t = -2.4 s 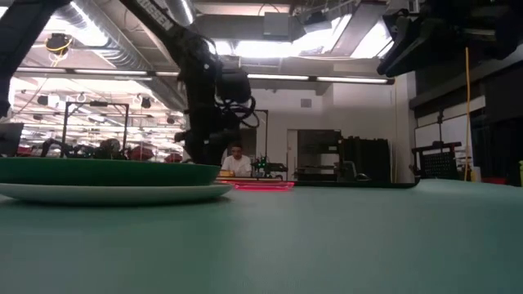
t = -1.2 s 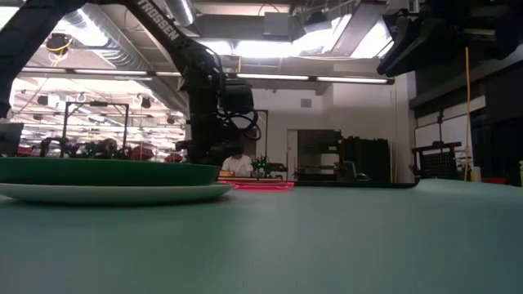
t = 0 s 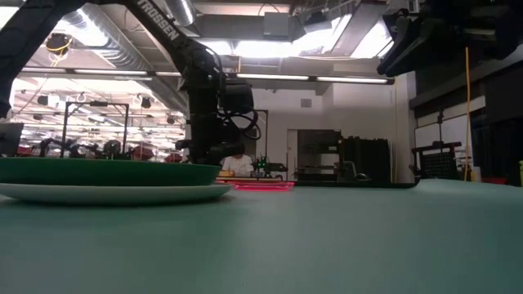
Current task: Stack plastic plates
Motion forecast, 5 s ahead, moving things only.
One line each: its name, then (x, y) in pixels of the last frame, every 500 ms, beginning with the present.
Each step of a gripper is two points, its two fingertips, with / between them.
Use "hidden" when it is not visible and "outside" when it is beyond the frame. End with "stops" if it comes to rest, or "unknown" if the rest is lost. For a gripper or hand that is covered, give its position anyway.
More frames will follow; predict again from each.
translucent orange plate: (203, 185) (197, 178) (191, 172) (184, 164) (171, 144) (154, 131) (140, 127) (134, 142) (119, 157) (120, 157) hidden
robot's left gripper: (209, 186)/(210, 187) (210, 186)/(210, 186) (197, 181)/(197, 181) (199, 149)/(199, 149) (191, 117)/(191, 117) (164, 104)/(164, 104) (147, 98)/(147, 97) (139, 119)/(139, 119) (119, 148)/(119, 148) (123, 148)/(121, 149) (124, 147)/(120, 150)

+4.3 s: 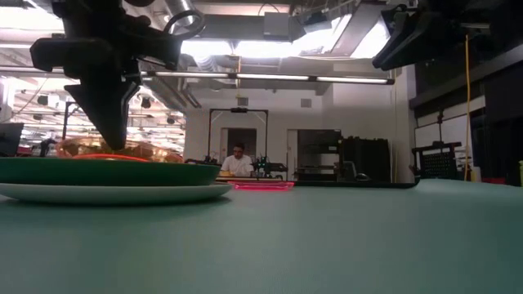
robot's left gripper: (121, 148)/(121, 149) (124, 147)/(121, 149) (125, 147)/(120, 150) (132, 146)/(127, 149) (119, 150)/(113, 150) (123, 136)/(118, 134) (131, 107)/(128, 100) (135, 106)/(133, 98) (138, 105)/(135, 96) (139, 104)/(137, 96) (148, 102)/(147, 94)
robot's right gripper: (380, 68)/(374, 65) (380, 68)/(374, 66) (381, 68)/(375, 66) (381, 68)/(375, 66) (378, 70)/(365, 63) (337, 81)/(328, 74) (300, 118)/(295, 111) (268, 134)/(265, 128) (268, 162)/(264, 155) (285, 176)/(282, 170) (284, 192)/(280, 185)

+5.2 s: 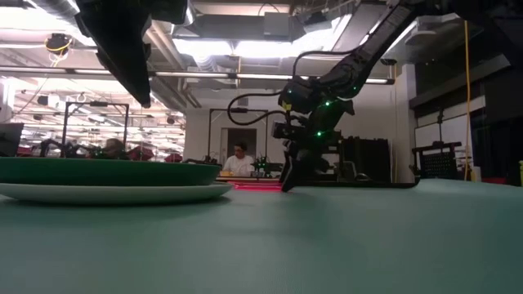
translucent pink plate: (261, 185) (261, 185) (265, 185) (274, 185) (270, 178) (258, 158) (241, 137) (228, 124) (222, 117) (220, 113) (219, 111)
robot's left gripper: (148, 102)/(147, 94) (148, 102)/(148, 94) (148, 102)/(148, 94) (151, 101)/(151, 92) (179, 89)/(179, 79) (214, 75)/(215, 69) (221, 83)/(222, 79) (219, 84)/(218, 80) (208, 91)/(205, 88) stops
robot's right gripper: (284, 191)/(281, 186) (284, 191)/(282, 187) (283, 190)/(283, 188) (282, 188)/(282, 188) (285, 172)/(285, 172) (275, 146)/(275, 146) (266, 121)/(266, 121) (261, 114)/(261, 114) (249, 99)/(248, 99) (246, 95)/(246, 95) (245, 95)/(245, 95)

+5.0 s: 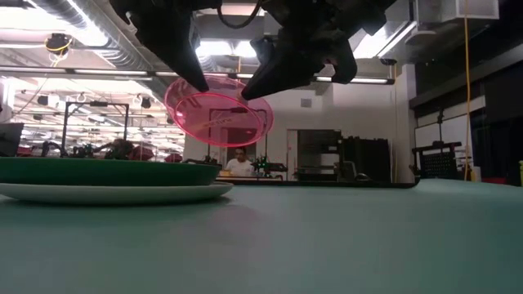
translucent pink plate: (219, 111) (214, 114) (212, 114) (185, 118) (157, 123) (130, 127) (123, 135) (120, 142) (120, 145) (123, 145) hidden
robot's left gripper: (207, 91)/(206, 90) (206, 90)/(206, 90) (207, 90)/(207, 90) (198, 93)/(198, 93) (162, 98)/(162, 98) (130, 105)/(130, 105) (129, 119)/(129, 120) (133, 118)/(129, 120) (133, 117)/(128, 121) (143, 117)/(140, 121) (160, 116)/(158, 117)
robot's right gripper: (245, 95)/(245, 95) (246, 96)/(244, 95) (250, 92)/(245, 90) (289, 46)/(284, 45) outside outside stops

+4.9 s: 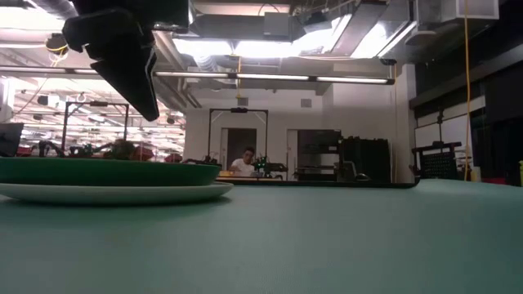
robot's left gripper: (157, 116)/(155, 119) (230, 77)/(233, 71) outside outside outside outside (132, 10)/(132, 10) (127, 28)/(127, 28) (134, 46)/(134, 46) (136, 63)/(136, 63) (136, 69)/(136, 69)
robot's right gripper: outside outside outside outside outside outside (446, 23)/(440, 24) (432, 40)/(426, 41) (419, 59)/(415, 59) (417, 72)/(413, 72) (414, 81)/(411, 80)

